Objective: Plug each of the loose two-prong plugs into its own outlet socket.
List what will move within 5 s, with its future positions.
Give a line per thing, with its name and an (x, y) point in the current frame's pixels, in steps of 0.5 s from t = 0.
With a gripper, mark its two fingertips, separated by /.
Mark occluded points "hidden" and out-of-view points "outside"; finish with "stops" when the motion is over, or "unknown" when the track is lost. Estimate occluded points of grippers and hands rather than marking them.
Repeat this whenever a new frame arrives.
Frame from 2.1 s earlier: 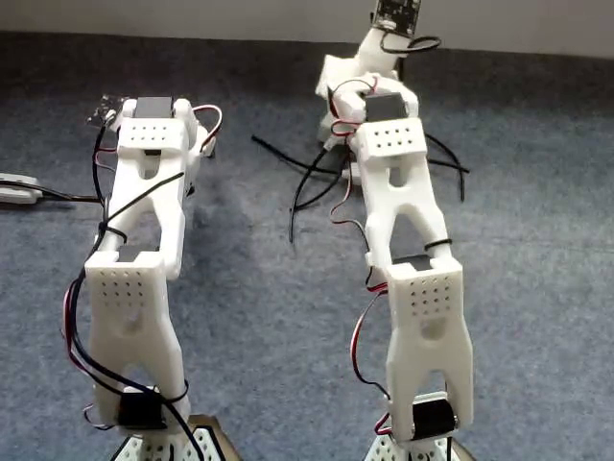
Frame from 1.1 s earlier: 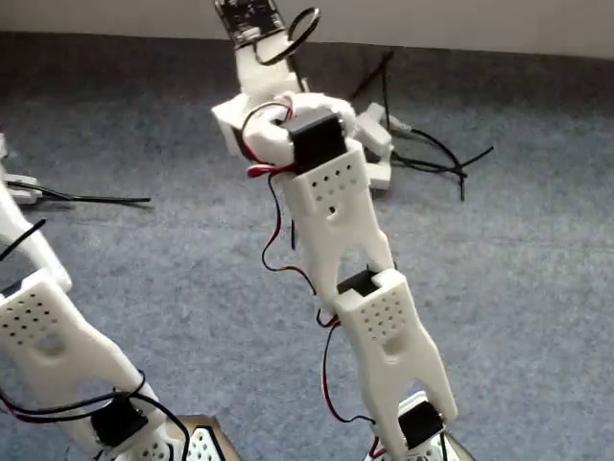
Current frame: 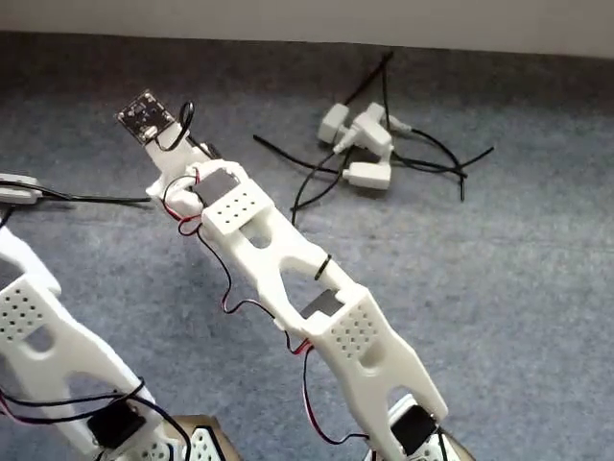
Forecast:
white outlet socket with black cord: (18, 190) (18, 190) (18, 190) (18, 190) (16, 186) (17, 186) (25, 197) hidden hidden (219, 134) (219, 134)
white two-prong plug with black cord: hidden hidden hidden hidden hidden hidden hidden hidden (205, 130) (266, 133) hidden
left gripper: outside (5, 182)/(29, 187) outside outside (2, 190)/(18, 179) (7, 191)/(24, 180) (40, 189)/(59, 181) (105, 165)/(124, 159) (170, 142)/(189, 137) (257, 133)/(276, 134) (320, 167)/(310, 166)
right gripper: (204, 181)/(189, 195) (204, 181)/(189, 195) (204, 181)/(189, 195) (209, 189)/(193, 203) (212, 194)/(196, 208) (212, 194)/(196, 208) (229, 178)/(212, 191) (272, 138)/(253, 147) (316, 98)/(294, 104) (354, 76)/(332, 79) (384, 69)/(362, 69)

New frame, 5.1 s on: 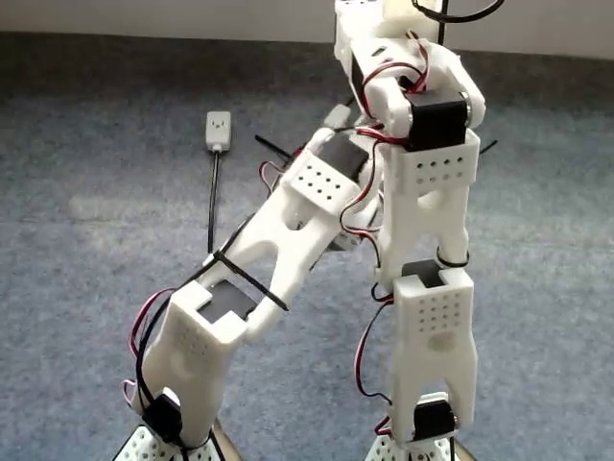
white outlet socket with black cord: (219, 134) (219, 134) (219, 134) (219, 134) (219, 134) (207, 136) (210, 129) (225, 174) (239, 260) (261, 285) (290, 295)
left gripper: (331, 176)/(314, 174) (333, 181)/(312, 178) (283, 166)/(282, 164) (232, 151)/(253, 150) (193, 139)/(230, 139) (191, 138)/(220, 139) (197, 127)/(222, 130) (213, 169)/(238, 176) (228, 251)/(251, 264) (250, 272)/(275, 288) (272, 265)/(302, 283)
right gripper: (390, 67)/(368, 67) (390, 67)/(368, 67) (388, 68)/(366, 68) (386, 68)/(364, 69) (385, 68)/(363, 69) (385, 68)/(363, 69) (401, 70)/(379, 70) (427, 81)/(405, 79) (450, 98)/(428, 94) (455, 101)/(433, 97) (455, 101)/(433, 97)

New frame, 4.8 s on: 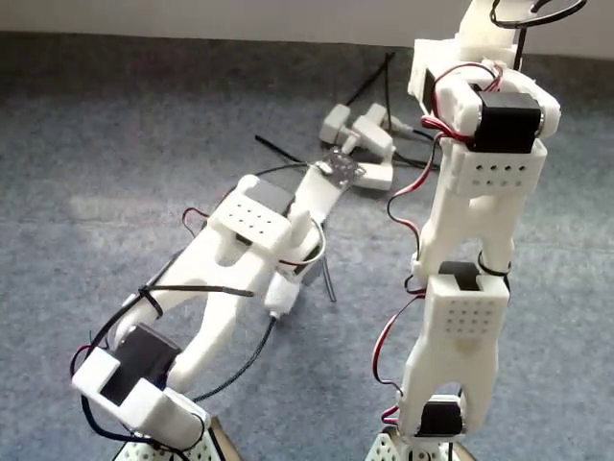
white outlet socket with black cord: (283, 293) (299, 299) stops
white two-prong plug with black cord: (321, 177) (321, 177) (321, 177) (321, 177) (321, 177) (327, 174) (325, 171) (326, 165) (327, 158) (317, 155) (288, 157)
left gripper: (272, 275)/(300, 291) (272, 250)/(304, 271) (266, 198)/(292, 208) (287, 189)/(313, 191) (308, 180)/(334, 174) (317, 174)/(337, 168) (315, 171)/(334, 168) (316, 163)/(334, 162) (318, 155)/(336, 154) (307, 152)/(327, 151) (279, 159)/(302, 155)
right gripper: (455, 101)/(433, 97) (455, 101)/(433, 97) (440, 100)/(418, 97) (438, 99)/(416, 96) (435, 98)/(413, 95) (435, 98)/(413, 95) (435, 98)/(413, 95) (448, 95)/(426, 92) (464, 92)/(442, 87) (467, 91)/(445, 86) (450, 91)/(428, 88)

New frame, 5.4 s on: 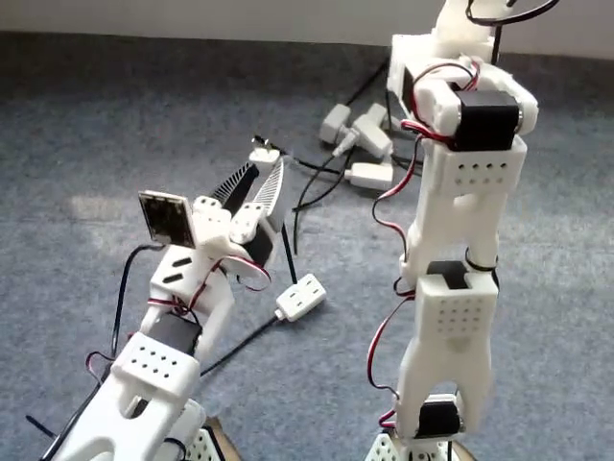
white two-prong plug with black cord: (266, 159) (282, 163) (294, 149) (302, 136) (278, 128) (273, 125) (267, 123) (263, 119) (256, 119) (245, 139) (261, 193)
left gripper: (256, 164)/(282, 158) (272, 165)/(297, 162) (281, 144)/(305, 145) (290, 125)/(313, 132) (270, 109)/(294, 119) (265, 104)/(289, 115) (260, 100)/(283, 110) (256, 95)/(279, 106) (248, 101)/(273, 108) (234, 133)/(261, 130) (251, 188)/(274, 188)
right gripper: (436, 92)/(414, 90) (364, 96)/(342, 98) (339, 116)/(318, 119) (322, 128)/(301, 133) (314, 98)/(290, 103) (310, 94)/(287, 100) (308, 91)/(285, 97) (310, 89)/(287, 94) (341, 81)/(317, 84) (407, 68)/(383, 66) (436, 62)/(412, 59)

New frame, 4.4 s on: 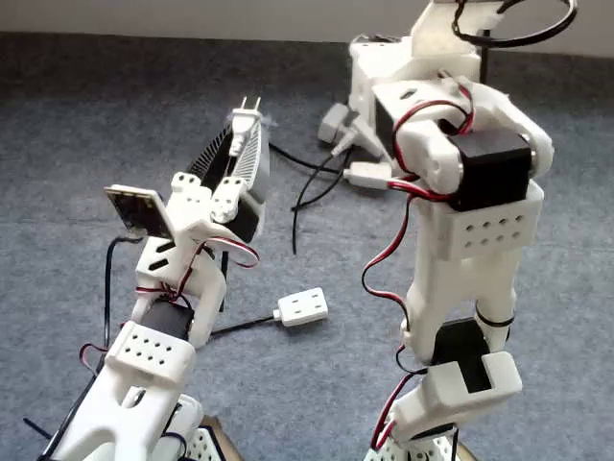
white two-prong plug with black cord: (244, 128) (248, 183) (287, 226) hidden hidden hidden hidden hidden hidden hidden hidden
left gripper: (233, 122)/(260, 119) (239, 179)/(264, 176) (278, 218)/(296, 227) (288, 264)/(304, 275) (291, 286)/(306, 298) (296, 288)/(311, 302) (293, 300)/(304, 316) (292, 297)/(300, 314) (290, 292)/(299, 309) (294, 292)/(303, 310) (298, 292)/(306, 310)
right gripper: (400, 69)/(376, 68) (436, 62)/(412, 59) stops

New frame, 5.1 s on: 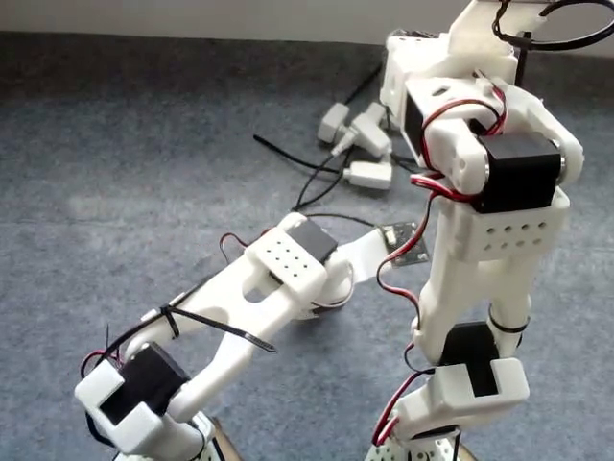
white outlet socket with black cord: (294, 305) (289, 315) (284, 325) (285, 327) (286, 327) (283, 327) (279, 327) hidden hidden hidden (299, 143)
white two-prong plug with black cord: hidden hidden hidden hidden hidden hidden (288, 315) hidden hidden hidden (324, 152)
left gripper: (298, 292)/(307, 310) (294, 299)/(305, 316) (291, 306)/(303, 322) (290, 308)/(303, 324) (288, 310)/(302, 327) (283, 311)/(301, 332) (278, 312)/(299, 337) (276, 249)/(297, 271) (276, 144)/(296, 157) (306, 124)/(331, 138) (284, 70)/(337, 84)
right gripper: (432, 63)/(408, 60) (432, 63)/(408, 60) (432, 63)/(408, 60) (437, 63)/(413, 59) (446, 61)/(422, 57) (457, 59)/(433, 53) (468, 56)/(444, 49) (481, 54)/(458, 46) (497, 53)/(474, 44) (527, 32)/(502, 22) (525, 30)/(497, 22)

